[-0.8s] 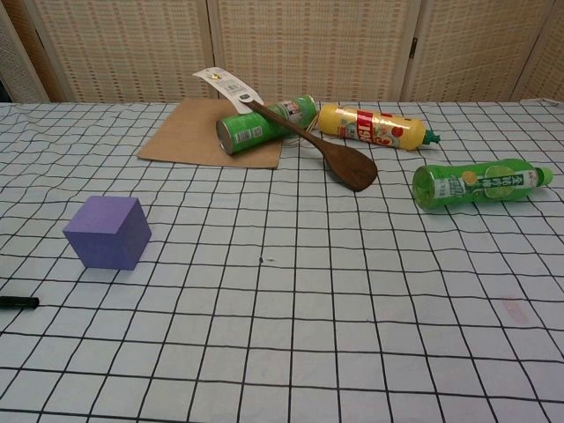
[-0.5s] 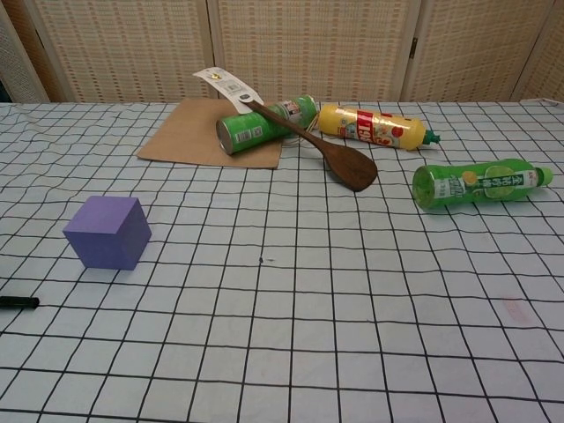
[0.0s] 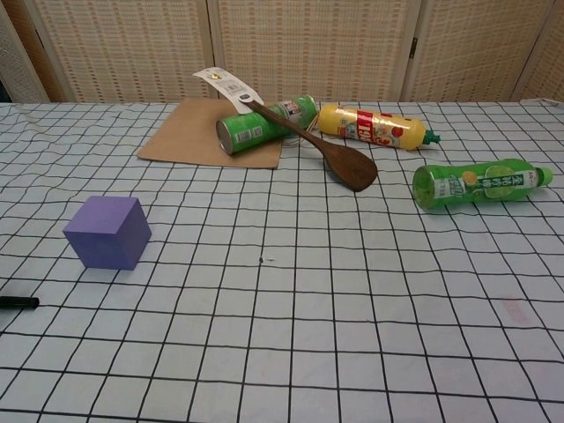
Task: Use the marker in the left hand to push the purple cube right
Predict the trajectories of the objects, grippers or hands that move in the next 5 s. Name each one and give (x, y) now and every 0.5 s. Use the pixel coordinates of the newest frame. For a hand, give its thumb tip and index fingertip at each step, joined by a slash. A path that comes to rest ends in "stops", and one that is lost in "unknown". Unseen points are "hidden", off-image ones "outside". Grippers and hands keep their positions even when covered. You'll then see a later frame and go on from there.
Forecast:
purple cube: (108, 233) (108, 233) (108, 233) (108, 233) (108, 233) (108, 233) (118, 232) (156, 234) (218, 243) (276, 250) (331, 256)
green marker with black cap: (0, 301) (0, 301) (0, 303) (0, 290) (0, 249) (3, 223) (23, 217) (68, 214) (132, 219) (190, 226) (244, 234)
left robot hand: outside outside outside outside outside (0, 231)/(11, 214) (24, 227)/(35, 211) (71, 223)/(83, 210) (131, 228)/(143, 215) (184, 233)/(196, 220) (233, 239)/(246, 226)

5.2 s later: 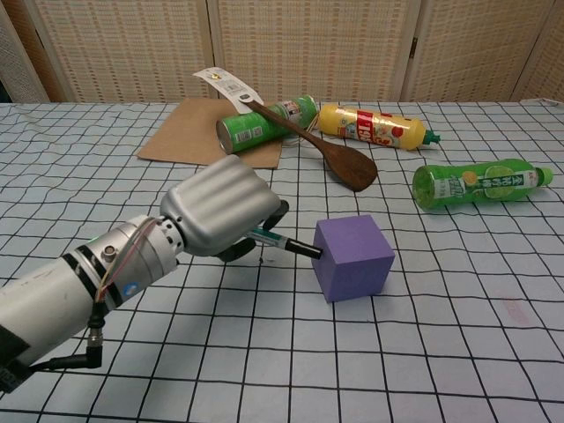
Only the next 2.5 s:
purple cube: (352, 257) (391, 254) (405, 256) stops
green marker with black cap: (265, 237) (302, 241) (296, 232) (163, 248) (68, 263) (70, 270)
left robot hand: (254, 242)/(266, 229) (293, 246)/(303, 232) (285, 239)/(297, 224) (153, 255)/(165, 240) (53, 273)/(75, 249) (46, 281)/(86, 243)

